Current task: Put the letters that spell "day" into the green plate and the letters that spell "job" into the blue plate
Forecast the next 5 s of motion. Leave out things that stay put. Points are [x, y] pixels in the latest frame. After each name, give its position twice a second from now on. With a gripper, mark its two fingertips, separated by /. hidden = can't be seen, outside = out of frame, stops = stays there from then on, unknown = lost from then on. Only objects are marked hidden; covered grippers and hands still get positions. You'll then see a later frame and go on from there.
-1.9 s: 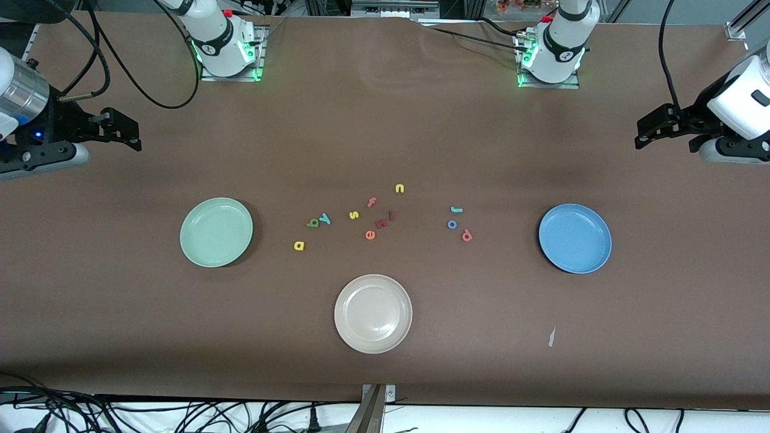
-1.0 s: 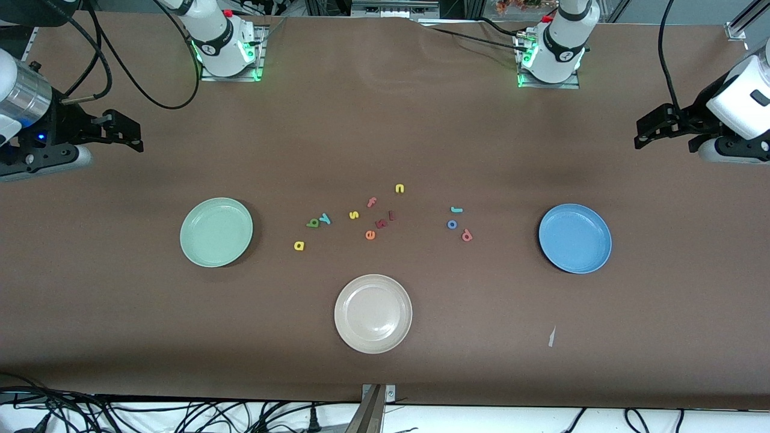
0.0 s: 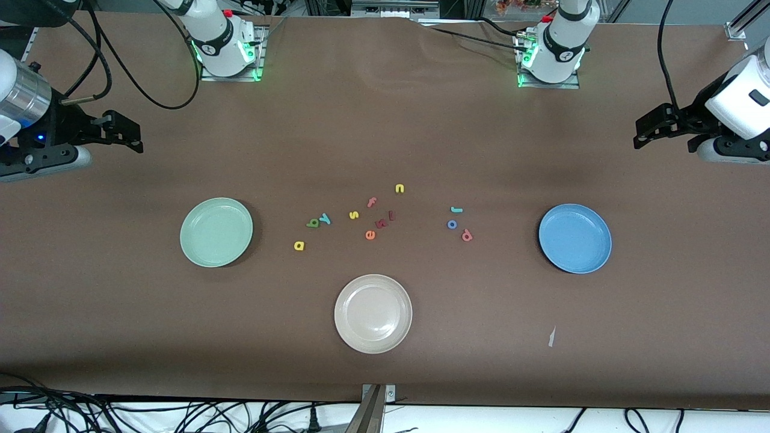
robot's left gripper: [635, 144]/[685, 148] [635, 144]/[685, 148] [635, 144]/[685, 148] [635, 144]/[685, 148] [634, 144]/[684, 148] [633, 143]/[683, 146] [632, 142]/[682, 146] [631, 142]/[681, 146] [630, 142]/[680, 146] [623, 141]/[672, 145] [544, 171]/[584, 180]
robot's right gripper: [91, 159]/[140, 149] [92, 159]/[140, 149] [92, 159]/[140, 149] [91, 158]/[139, 149] [87, 158]/[135, 149] [87, 158]/[135, 149] [87, 158]/[135, 149] [87, 158]/[135, 149] [88, 158]/[136, 149] [110, 174]/[157, 165] [168, 217]/[211, 208]

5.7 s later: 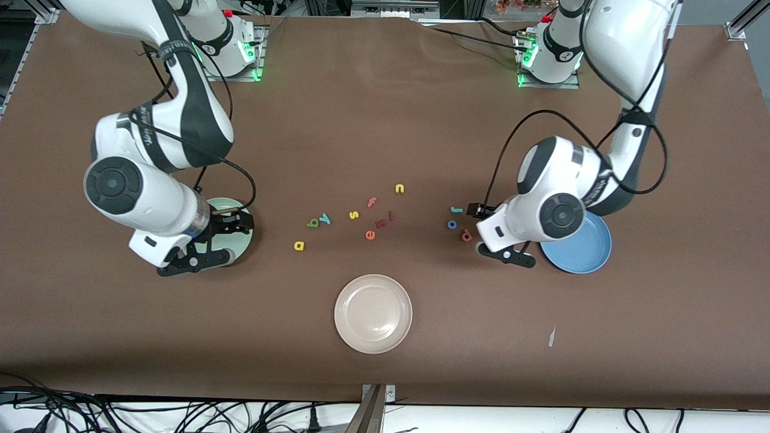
yellow letter a: [298, 245] [298, 245] [298, 245] [298, 245] [298, 245] [298, 245] [298, 245] [298, 246] [296, 247] [295, 248] [249, 242]
robot's left gripper: [476, 213]/[509, 222] [448, 213]/[479, 220] [446, 210]/[476, 216] [440, 208]/[466, 212] [439, 207]/[464, 209] [445, 208]/[467, 210] [453, 210]/[465, 211] [454, 211]/[466, 211] [512, 218]/[524, 221] [564, 228]/[576, 232] [567, 229]/[582, 234]
robot's right gripper: [205, 239]/[245, 230] [236, 245]/[274, 241] [259, 244]/[292, 244] [275, 240]/[306, 242] [279, 242]/[309, 245] [285, 242]/[312, 244] [286, 243]/[307, 245] [287, 244]/[304, 246] [290, 245]/[301, 246] [291, 246]/[300, 247] [253, 246]/[263, 246]

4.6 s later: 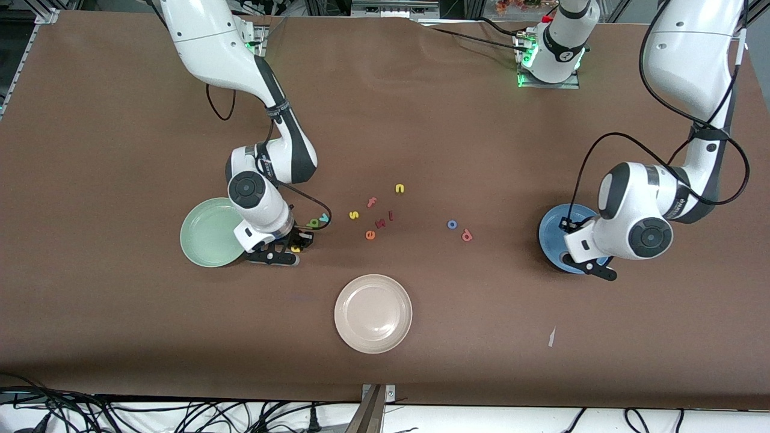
yellow letter a: [295, 248] [241, 241] [213, 230] stops
robot's left gripper: [567, 228]/[579, 233] [565, 228]/[583, 235] [536, 225]/[567, 236] [472, 221]/[505, 217] [437, 233]/[462, 220] [435, 233]/[454, 222] [440, 228]/[456, 217] [443, 227]/[455, 219] [447, 226]/[454, 222] [475, 224]/[483, 220] [529, 223]/[539, 221]
robot's right gripper: [290, 247]/[300, 248] [242, 244]/[252, 244] [198, 218]/[222, 215] [235, 213]/[267, 213] [284, 216]/[314, 219] [293, 220]/[322, 224] [296, 223]/[321, 226] [297, 224]/[320, 226] [303, 226]/[317, 227] [305, 226]/[317, 227] [284, 226]/[296, 226]

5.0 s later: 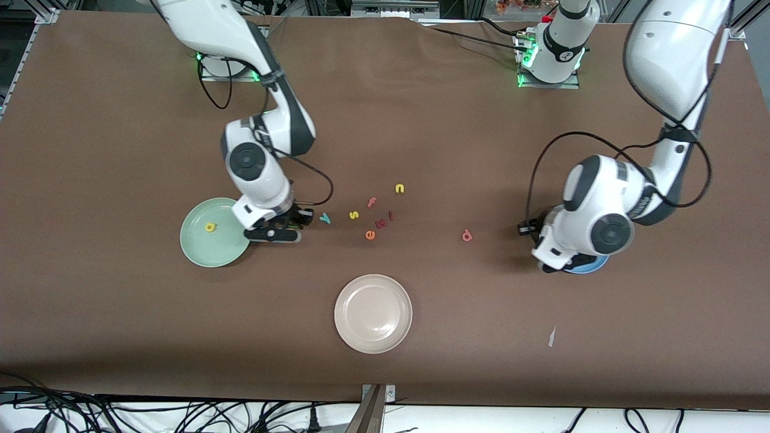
robot's left gripper: [525, 222]/[534, 220] [560, 223]/[569, 222] [550, 223]/[563, 222] [536, 226]/[567, 225] [485, 220]/[518, 221] [460, 232]/[490, 227] [452, 236]/[482, 229] [454, 237]/[475, 231] [453, 239]/[473, 233] [459, 239]/[470, 236] [462, 239]/[470, 237]
robot's right gripper: [288, 226]/[300, 227] [204, 228]/[218, 226] [199, 219]/[230, 215] [279, 207]/[308, 209] [295, 213]/[321, 221] [306, 216]/[331, 226] [311, 216]/[334, 226] [312, 218]/[334, 228] [316, 219]/[334, 227] [318, 219]/[335, 226] [322, 221]/[332, 225]

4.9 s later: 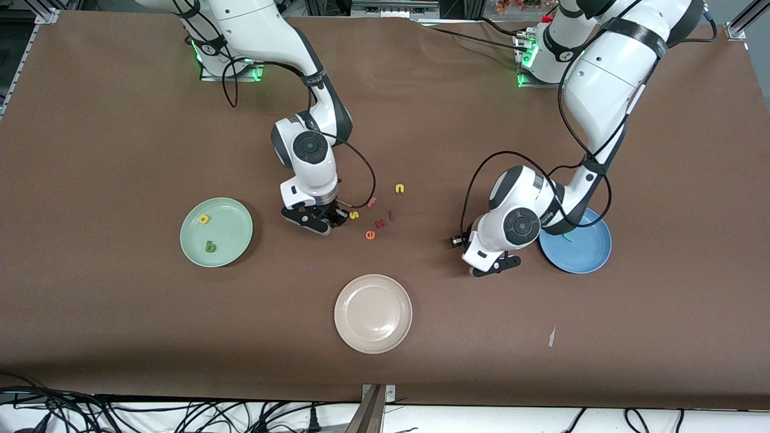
robot's left gripper: [460, 239]/[469, 236] [484, 239]/[493, 237] [534, 235]/[544, 236] [563, 218]/[572, 220] [554, 215]/[578, 223] [558, 221]/[589, 231] [578, 235]/[614, 245] [617, 220]/[662, 230] [655, 155]/[707, 161] [648, 132]/[698, 138] [648, 134]/[698, 139]
robot's right gripper: [321, 221]/[333, 226] [322, 221]/[332, 225] [322, 221]/[332, 225] [322, 220]/[332, 224] [275, 221]/[287, 223] [202, 216]/[217, 216] [195, 207]/[229, 206] [177, 196]/[218, 191] [106, 135]/[155, 132] [99, 121]/[148, 118] [101, 124]/[150, 120]

